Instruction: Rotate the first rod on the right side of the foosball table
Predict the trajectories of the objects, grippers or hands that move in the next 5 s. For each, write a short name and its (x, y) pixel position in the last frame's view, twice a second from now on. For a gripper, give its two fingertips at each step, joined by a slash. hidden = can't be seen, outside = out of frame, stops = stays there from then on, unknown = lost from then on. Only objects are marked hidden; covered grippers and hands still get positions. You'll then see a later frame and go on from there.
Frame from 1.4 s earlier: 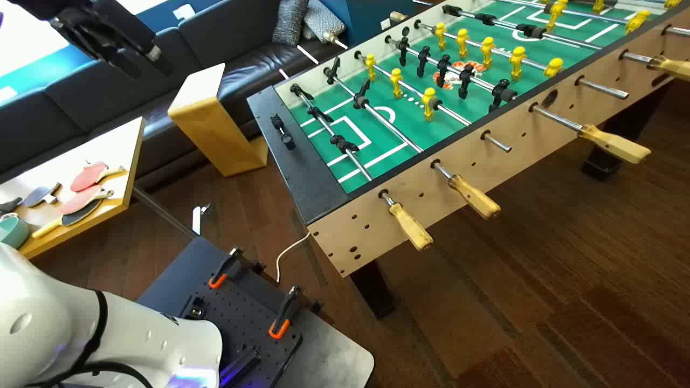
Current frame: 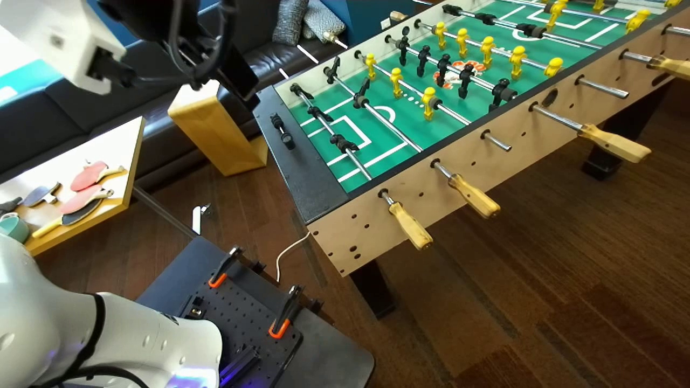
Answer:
gripper: (254, 103)/(211, 79) (274, 116)/(230, 89) (312, 120)/(271, 78) (377, 168)/(347, 117) (381, 201)/(356, 155) (385, 201)/(360, 155) (406, 224)/(383, 180) (424, 253)/(405, 214) (426, 251)/(405, 214) (438, 271)/(409, 245) (435, 275)/(408, 253)

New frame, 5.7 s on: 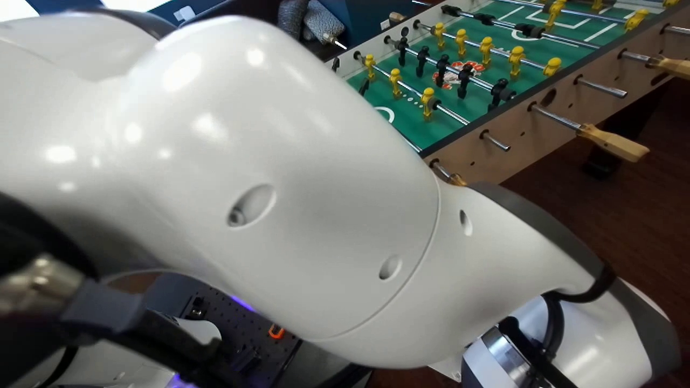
gripper: (437, 268)/(413, 247) (438, 252)/(417, 235) (437, 252)/(416, 235) (431, 250)/(411, 233) (429, 245)/(411, 228) (423, 237)/(410, 225) (417, 232)/(409, 224) (416, 233)/(411, 223) (415, 234)/(411, 223) (413, 235)/(413, 223) (402, 237)/(407, 224)

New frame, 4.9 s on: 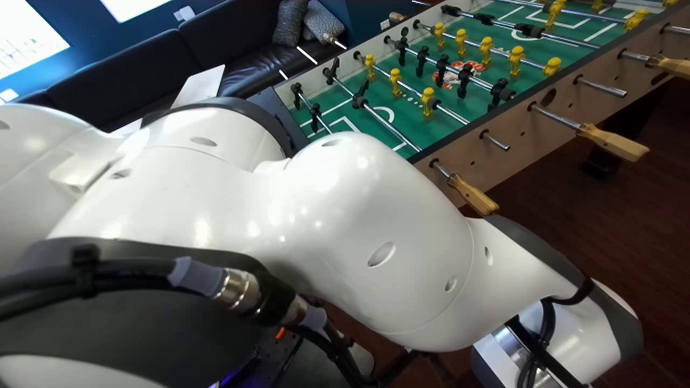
gripper: (410, 236)/(413, 223) (396, 235)/(401, 223) (395, 236)/(401, 223) (398, 242)/(405, 224) (406, 251)/(414, 224) (409, 239)/(412, 226) (408, 237)/(413, 225) (406, 237)/(415, 224) (406, 240)/(417, 224) (408, 253)/(421, 225) (412, 237)/(417, 224)

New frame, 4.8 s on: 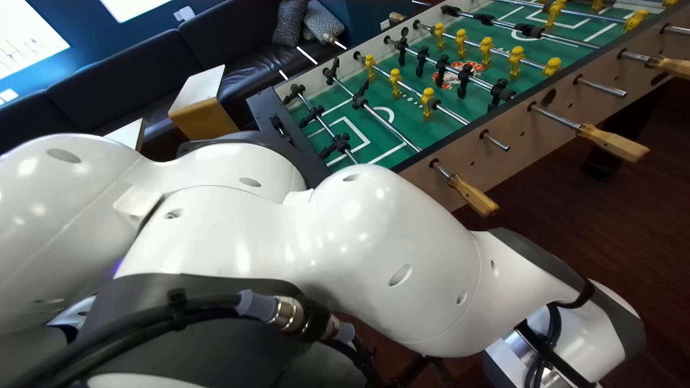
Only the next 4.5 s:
gripper: (409, 243)/(417, 225) (412, 236)/(417, 224) (411, 237)/(417, 224) (409, 237)/(419, 225) (408, 238)/(420, 226) (407, 238)/(420, 227) (407, 238)/(422, 230) (397, 237)/(425, 224) (393, 247)/(431, 231) (380, 241)/(420, 223)

